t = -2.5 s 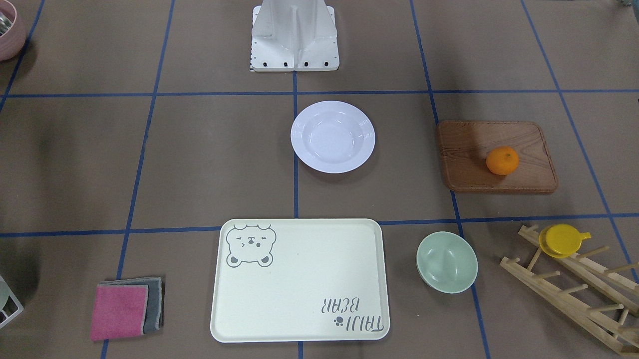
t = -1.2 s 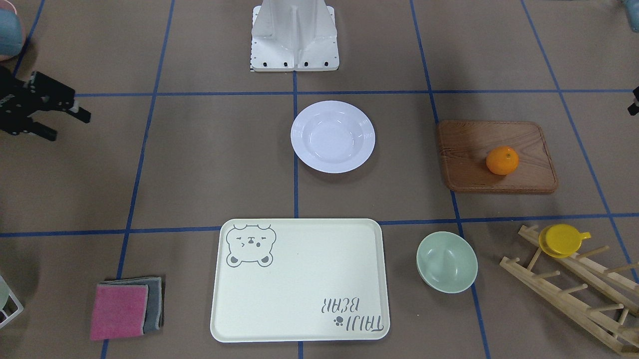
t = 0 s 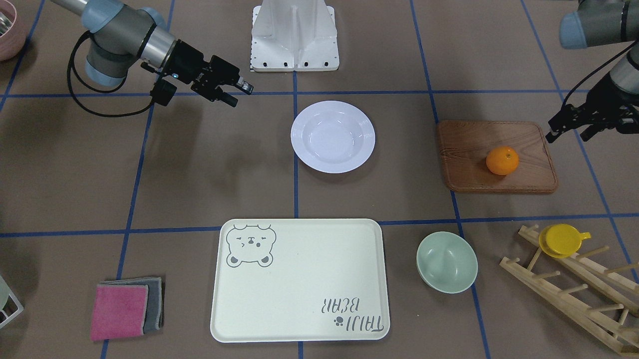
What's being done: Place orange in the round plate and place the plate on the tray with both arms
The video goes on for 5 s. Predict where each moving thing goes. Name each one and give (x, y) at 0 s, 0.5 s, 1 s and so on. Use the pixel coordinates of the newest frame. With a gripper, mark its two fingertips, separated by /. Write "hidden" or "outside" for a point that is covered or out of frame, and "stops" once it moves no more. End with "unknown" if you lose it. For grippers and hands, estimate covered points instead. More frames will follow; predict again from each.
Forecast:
orange: (502, 161) (502, 161) (502, 161) (502, 161) (501, 161) (482, 159) (430, 149) (378, 138) (351, 130) (346, 131) (344, 133)
robot's left gripper: (569, 142)/(536, 143) (545, 149)/(513, 151) (532, 156)/(500, 158) (522, 159)/(491, 162) (518, 163)/(489, 165) (503, 165)/(478, 167) (458, 161)/(433, 166) (389, 143)/(363, 147) (365, 131)/(340, 133) (367, 134)/(336, 136) (381, 136)/(348, 137)
robot's right gripper: (263, 92)/(247, 103) (294, 87)/(275, 96) (298, 86)/(278, 96) (298, 87)/(277, 97) (298, 88)/(277, 98) (296, 94)/(274, 105) (306, 114)/(284, 125) (306, 125)/(286, 136) (306, 126)/(285, 137) (307, 128)/(286, 138) (314, 127)/(292, 137)

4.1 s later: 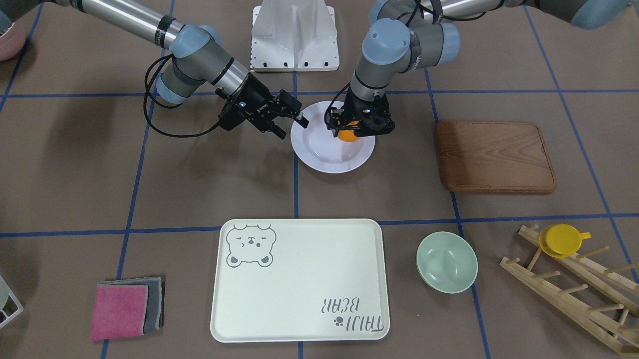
orange: (348, 129) (346, 131) (343, 134) (351, 135) (368, 135) (387, 135) (365, 185) (330, 249) (316, 272) (312, 274) (308, 271)
white round plate: (332, 137) (333, 137) (334, 137) (342, 137) (357, 134) (373, 131) (352, 179) (317, 239) (304, 261) stops
robot's left gripper: (364, 131)/(339, 134) (369, 135)/(337, 137) (386, 135)/(353, 136) (441, 142)/(406, 140) (492, 151)/(454, 148) (547, 161)/(505, 155) (583, 168)/(540, 162) (602, 169)/(557, 163) (602, 169)/(558, 162) (604, 162)/(560, 155) (606, 160)/(561, 153)
robot's right gripper: (306, 125)/(285, 136) (307, 128)/(286, 138) (315, 126)/(294, 136) (317, 127)/(307, 132) (322, 125)/(322, 126) (340, 121)/(339, 122) (322, 164)/(321, 165) (287, 219)/(286, 219) (280, 230)/(279, 230) (280, 232)/(275, 230) (283, 198)/(253, 197)

